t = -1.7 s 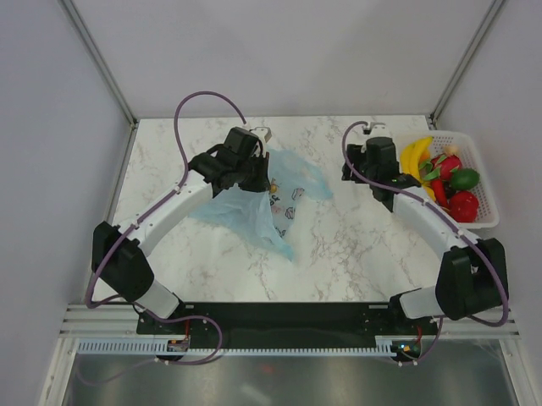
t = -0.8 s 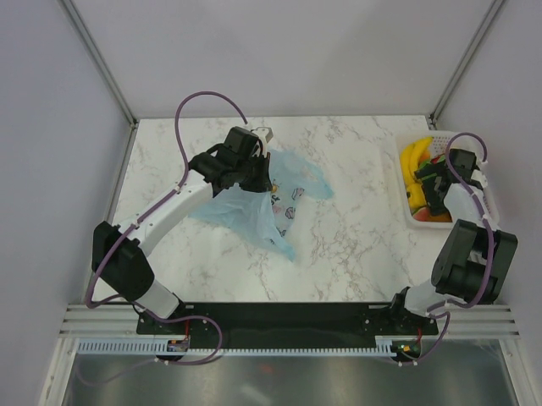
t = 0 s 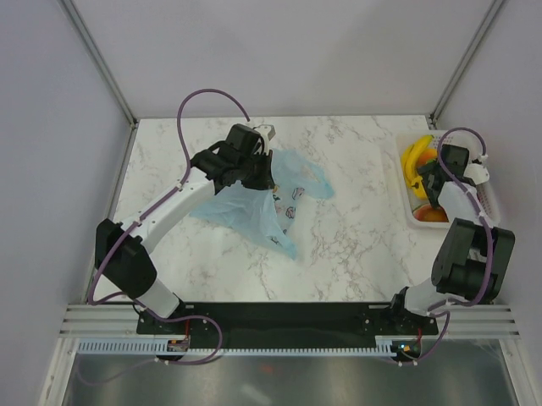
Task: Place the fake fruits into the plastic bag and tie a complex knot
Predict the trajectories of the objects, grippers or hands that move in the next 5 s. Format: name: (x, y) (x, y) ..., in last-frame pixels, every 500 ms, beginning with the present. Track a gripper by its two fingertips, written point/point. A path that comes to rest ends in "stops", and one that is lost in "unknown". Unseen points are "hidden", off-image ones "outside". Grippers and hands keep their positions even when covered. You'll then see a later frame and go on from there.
light blue plastic bag: (263, 200) (262, 200) (258, 199) (250, 197) (250, 196) (249, 198) (250, 199) stops
yellow bell pepper: (423, 188) (364, 185) (310, 189) (266, 203) (247, 206) (243, 217) (242, 217) (240, 217) (238, 215) stops
bunch of brown longans: (266, 186) (266, 186) (264, 186) (260, 185) (252, 180) hidden (255, 185) (255, 186) stops
left gripper: (270, 189)/(274, 188) (270, 190)/(273, 188) (263, 191)/(266, 189) (245, 192)/(249, 190) (235, 193)/(239, 191) (238, 192)/(241, 191) (238, 194)/(241, 192) (238, 196)/(241, 194) stops
right gripper: (418, 173)/(433, 206) (355, 178)/(369, 202) (298, 187)/(313, 204) (256, 198)/(273, 213) (241, 190)/(253, 209) (243, 189)/(251, 211) (254, 209)/(258, 225) (249, 216)/(254, 230) (260, 205)/(264, 221) (293, 187)/(298, 204) (392, 175)/(407, 192)

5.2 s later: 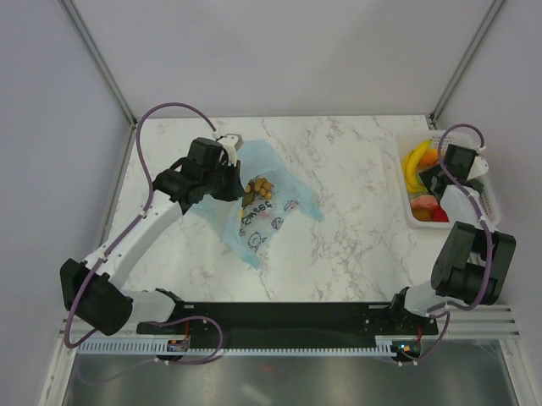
red chili pepper: hidden (445, 195) (445, 195) hidden hidden hidden (396, 127) (336, 170) (269, 219) hidden hidden
left gripper: (240, 199)/(243, 197) (240, 199)/(243, 197) (240, 199)/(243, 197) (240, 199)/(243, 197) (241, 199)/(244, 197) (241, 199)/(245, 197) (241, 199)/(245, 197) (241, 199)/(244, 197) (239, 199)/(242, 197) (233, 198)/(236, 196) (226, 195)/(229, 194)
right gripper: (420, 175)/(438, 196) (439, 179)/(447, 203) (439, 182)/(445, 206) (438, 181)/(444, 202) (434, 171)/(442, 192) (424, 160)/(435, 180) (389, 143)/(406, 161) (330, 188)/(342, 191) (274, 243)/(280, 231) (244, 207)/(251, 209) (230, 191)/(236, 205)

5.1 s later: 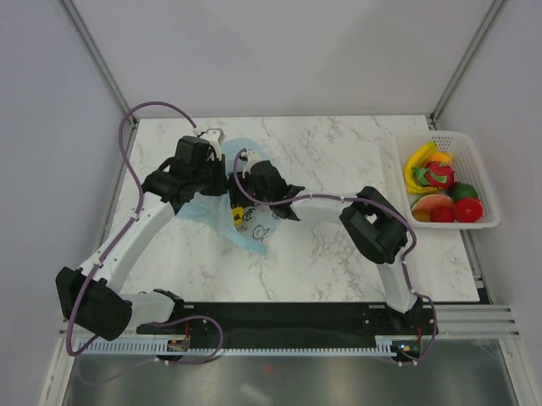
red pomegranate: (468, 210) (468, 210) (468, 210) (468, 210) (468, 210) (467, 209) hidden (374, 187) (337, 168) hidden hidden
left gripper: (224, 195)/(228, 193) (228, 195)/(231, 193) (231, 195)/(234, 193) (234, 196)/(237, 194) stops
right gripper: (229, 189)/(235, 206) (254, 177)/(264, 192) (306, 178)/(323, 192) (369, 183)/(393, 197) (431, 189)/(463, 202) (447, 189)/(477, 203) (438, 182)/(459, 193) (381, 166)/(395, 176) (329, 169)/(349, 173) (305, 150)/(332, 151) (300, 118)/(333, 118)

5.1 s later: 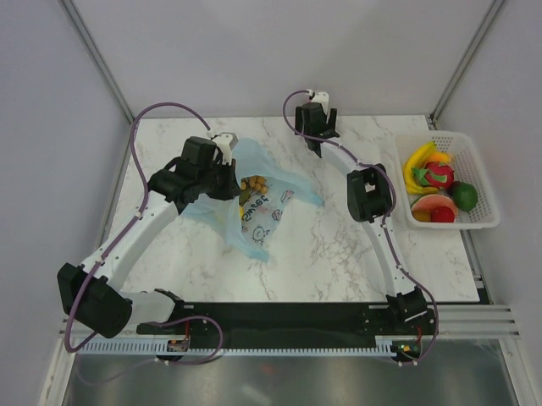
light blue plastic bag: (248, 198) (248, 198) (248, 198) (248, 198) (248, 198) (246, 197) (243, 196) (238, 194) stops
red pomegranate: hidden (323, 113) (325, 120) (327, 128) (333, 133) (306, 173) (265, 200) (237, 193) (226, 187) (221, 187) hidden
bunch of brown longans: (253, 186) (253, 186) (253, 186) (253, 186) (253, 186) (251, 186) (247, 185) stops
left gripper: (235, 198)/(239, 196) (235, 198)/(239, 196) (235, 199)/(238, 197) (234, 199)/(237, 197) (234, 199)/(237, 197) (230, 198)/(234, 197) (225, 198)/(229, 196) (219, 195)/(222, 194) (215, 193)/(219, 192) (216, 193)/(220, 191) (221, 194)/(225, 192)
right gripper: (298, 109)/(334, 109) (314, 91)/(351, 102) (313, 107)/(344, 121) (314, 122)/(339, 136) (320, 123)/(343, 140) (291, 164)/(315, 179) (250, 192)/(274, 206) (226, 183)/(247, 202) (227, 171)/(244, 196) (249, 167)/(262, 189) (328, 169)/(347, 188)

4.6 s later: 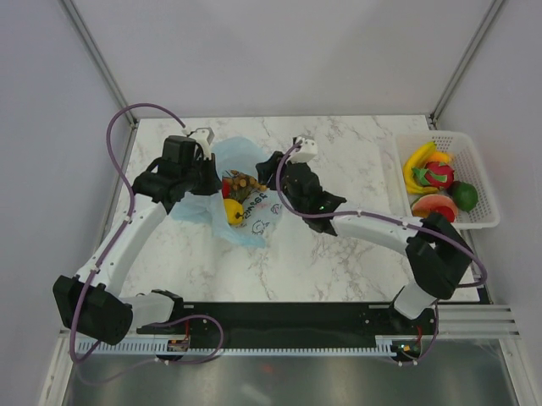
green avocado: (463, 196) hidden hidden hidden (456, 189) (455, 189) (416, 162) (318, 177) (263, 186) (240, 188) hidden
left gripper: (217, 193)/(220, 191) (222, 194)/(226, 192) (228, 194)/(231, 193) (230, 195)/(233, 194) (231, 197)/(235, 196) (232, 198)/(235, 196) (232, 198)/(235, 196) (231, 198)/(234, 196) (228, 198)/(231, 196) (224, 198)/(227, 196) (221, 198)/(225, 196)
right gripper: (257, 167)/(268, 188) (339, 170)/(358, 188) (421, 173)/(448, 188) (441, 175)/(467, 190) (439, 180)/(466, 194) (439, 181)/(464, 192) (405, 153)/(425, 170) (314, 165)/(327, 186) (258, 176)/(270, 195) (229, 172)/(241, 193) (228, 164)/(239, 186)

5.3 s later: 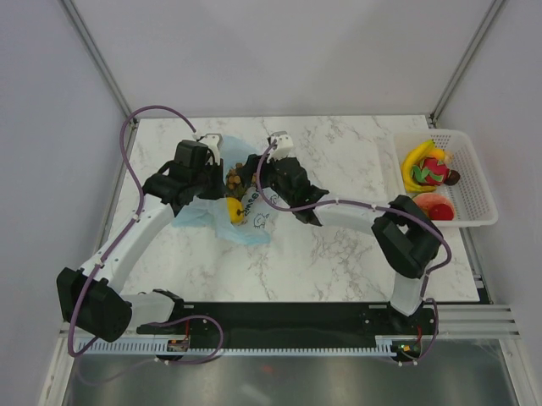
light blue plastic bag: (234, 192) (235, 192) (236, 192) (249, 194) (251, 195) (253, 196) (253, 196) stops
small red apple: (440, 212) (440, 212) (440, 212) hidden hidden (440, 212) (440, 212) (440, 212) (441, 207) (423, 198) (369, 177)
bunch of brown longans: (241, 179) (244, 178) (244, 178) (253, 182) (255, 182) (258, 183) (258, 184) stops
left gripper: (222, 198)/(225, 196) (223, 198)/(226, 196) (224, 198)/(228, 196) (236, 192)/(239, 190) (239, 192)/(242, 190) (241, 192)/(245, 190) (241, 196)/(245, 194) (241, 199)/(245, 197) (242, 202)/(246, 200) stops
right gripper: (240, 171)/(254, 188) (263, 166)/(271, 190) (278, 173)/(282, 187) (310, 173)/(314, 181) (351, 168)/(363, 180) (393, 163)/(412, 180) (415, 179)/(438, 190) (422, 195)/(451, 204) (427, 195)/(454, 206) (412, 190)/(437, 201) (357, 174)/(381, 182)

